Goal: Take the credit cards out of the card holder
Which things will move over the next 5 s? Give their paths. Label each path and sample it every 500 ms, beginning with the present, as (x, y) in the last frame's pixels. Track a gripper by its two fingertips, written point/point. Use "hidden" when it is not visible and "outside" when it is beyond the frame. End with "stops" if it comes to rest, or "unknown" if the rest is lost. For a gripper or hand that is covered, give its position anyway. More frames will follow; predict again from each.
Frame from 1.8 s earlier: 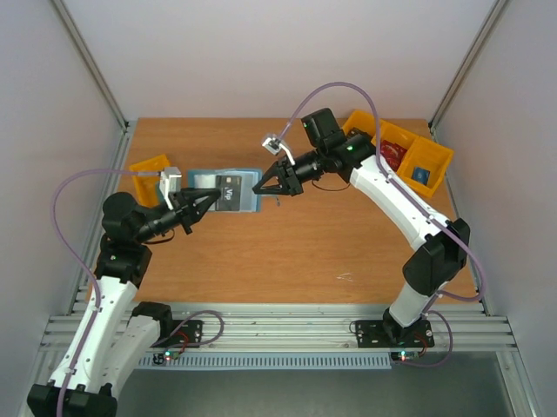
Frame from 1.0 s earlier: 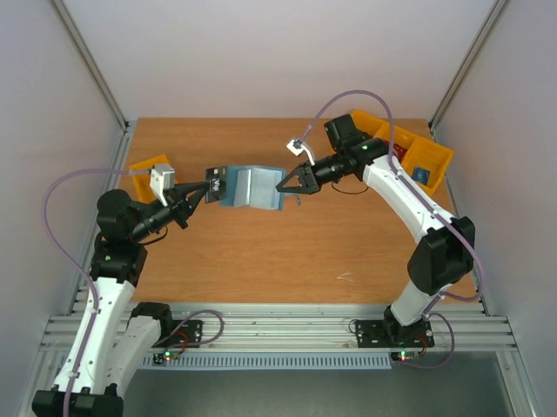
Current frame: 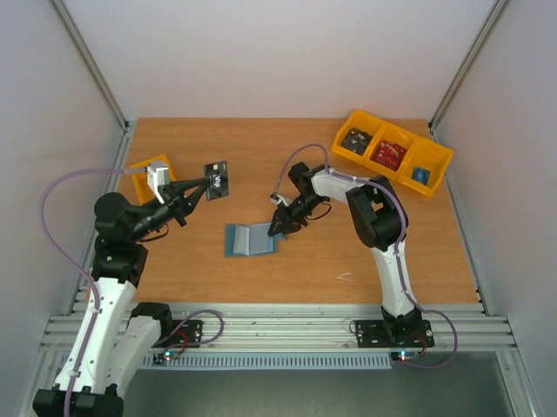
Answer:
black VIP card: (216, 180) (216, 179) (213, 174) (206, 162) (199, 150) (196, 147) (195, 146) (194, 145) (200, 148) (250, 180) (315, 186)
robot's left gripper: (206, 180)/(206, 180) (206, 179)/(206, 179) (204, 176)/(204, 176) (194, 157)/(194, 157) (186, 150)/(186, 150) (183, 147)/(183, 147) (182, 146)/(182, 146) (182, 146)/(182, 146) (183, 149)/(186, 151) (178, 173)/(202, 181) (181, 185)/(207, 195)
robot's right gripper: (270, 236)/(272, 235) (292, 218)/(303, 210) (262, 190)/(268, 165) (217, 170)/(220, 156) (213, 171)/(214, 153) (219, 171)/(217, 149) (221, 176)/(217, 155) (213, 161)/(212, 156) (213, 161)/(213, 161) (266, 179)/(266, 179) (327, 187)/(327, 187)

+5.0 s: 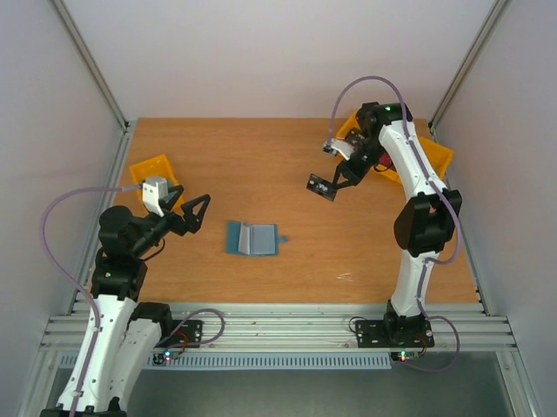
black VIP card: (321, 187) (347, 160) (352, 149) (356, 139) (358, 135) (356, 138) (356, 139) (356, 140) hidden (356, 140) (356, 140)
robot's left gripper: (182, 186)/(208, 196) (197, 198)/(220, 211) (199, 198)/(222, 211) (198, 198)/(222, 210) (198, 197)/(222, 210) (198, 196)/(222, 209) (198, 196)/(222, 208) (198, 196)/(222, 208) (197, 199)/(221, 204) (216, 223)/(239, 225) (226, 236)/(248, 237)
robot's right gripper: (332, 187)/(332, 187) (357, 160)/(357, 160) (370, 138)/(370, 138) (366, 123)/(366, 123) (366, 137)/(366, 137) (364, 136)/(364, 136) (363, 134)/(364, 130) (372, 124)/(378, 111) (322, 101)/(330, 85) (263, 198)/(271, 187) (259, 234)/(266, 228)

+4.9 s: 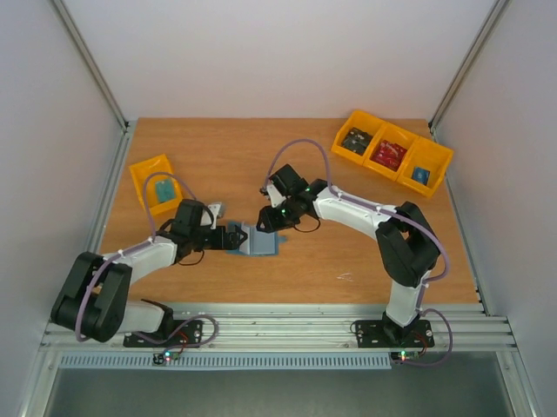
teal card holder: (252, 239) (252, 239) (252, 238) (252, 237) (252, 237) (251, 236) (250, 236) (246, 239) (240, 232) (238, 192) (238, 190)
robot's left gripper: (224, 235)/(247, 236) (231, 235)/(241, 235) (236, 233)/(236, 233) (235, 233)/(235, 233) (234, 233)/(235, 233) (234, 233)/(234, 233) (233, 233)/(233, 233) (226, 234)/(241, 235) (220, 209)/(233, 208) (223, 171)/(236, 178) (223, 171)/(236, 178)
robot's right gripper: (257, 231)/(265, 225) (262, 245)/(269, 240) (253, 243)/(259, 239) (248, 242)/(254, 238) (251, 236)/(255, 232) (259, 237)/(259, 237) (253, 239)/(255, 237) (246, 238)/(246, 238) (248, 233)/(248, 233) (246, 192)/(246, 192) (244, 196)/(244, 196)

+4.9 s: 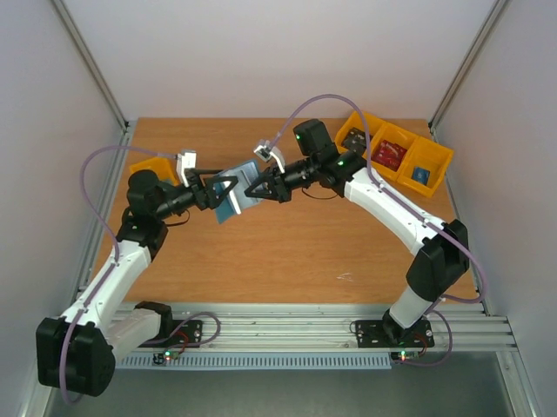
teal card holder: (238, 190) (238, 191) (238, 192) (238, 192) (238, 192) (238, 192) (273, 180) (289, 185) (258, 184) (244, 187) (237, 186)
black VIP card: hidden hidden (245, 189) (245, 189) (245, 189) (244, 189) hidden hidden (259, 182) (247, 185) (240, 184)
robot's left gripper: (223, 171)/(236, 178) (231, 180)/(231, 181) (231, 181)/(232, 181) (232, 181)/(232, 181) (232, 181)/(232, 182) (231, 181)/(232, 182) (213, 175)/(225, 180) (221, 185)/(229, 190) (247, 192)/(253, 199) (230, 186)/(240, 191) (224, 180)/(229, 184)
robot's right gripper: (245, 195)/(245, 195) (244, 197)/(244, 197) (261, 186)/(261, 169) (256, 185)/(260, 159) (250, 184)/(252, 169) (245, 187)/(245, 178) (259, 177)/(260, 176) (292, 179)/(293, 178) (257, 178)/(258, 177) (245, 182)/(245, 181) (236, 179)/(236, 179)

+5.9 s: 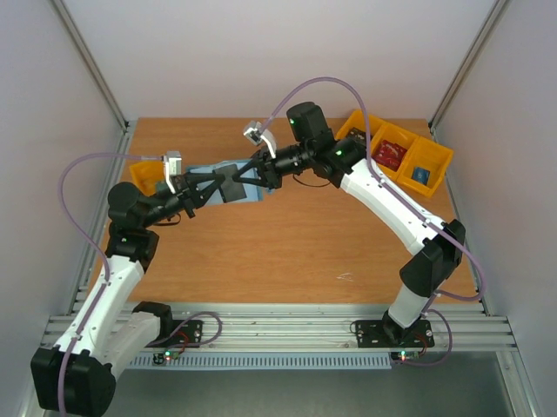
teal card holder: (225, 182) (228, 183) (232, 180) (234, 178) (236, 177) (244, 175) (261, 171) (261, 196) (257, 227) (260, 232) (261, 232)
black VIP card: (230, 183) (231, 184) (234, 180) (237, 178) (236, 177) (233, 175) (227, 175) (225, 176) (227, 178) (227, 187) (233, 197)
robot's left gripper: (223, 176)/(223, 176) (223, 176)/(223, 176) (223, 177)/(225, 182) (225, 184)/(226, 187) (227, 186)/(227, 186) (223, 182)/(223, 182) (214, 183)/(214, 183) (214, 184)/(214, 184) (216, 186)/(216, 186) (215, 191)/(215, 191) (217, 203)/(217, 203)
robot's right gripper: (232, 180)/(232, 178) (241, 191)/(240, 181) (245, 186)/(245, 185) (248, 183)/(248, 182) (248, 182)/(248, 182) (254, 181)/(254, 180) (274, 175)/(274, 174) (272, 194)/(272, 193) (262, 227)/(264, 227) (285, 193)/(290, 182) (267, 201)/(264, 176)

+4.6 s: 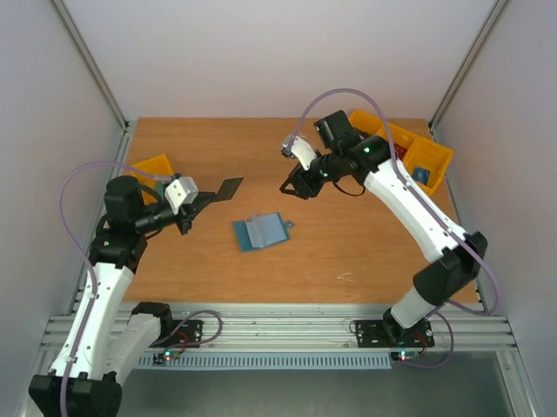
black VIP card: (227, 189) (232, 193) (228, 179) (226, 170) (252, 154) (317, 127) (349, 131) (351, 133) (354, 135) (355, 137) (354, 140)
robot's left gripper: (215, 195)/(215, 195) (213, 194)/(213, 194) (213, 178)/(213, 178) (214, 175)/(214, 175) (214, 176)/(214, 179) (210, 193)/(217, 224) (196, 196)/(219, 225) (197, 200)/(220, 226) stops
robot's right gripper: (282, 192)/(285, 177) (265, 192)/(264, 165) (253, 151)/(260, 139) (233, 171)/(234, 167) (237, 171)/(237, 171) (331, 127)/(331, 127) (354, 131)/(354, 131) (354, 128)/(354, 128) (362, 131)/(362, 131) (362, 140)/(362, 140) (360, 137)/(360, 137)

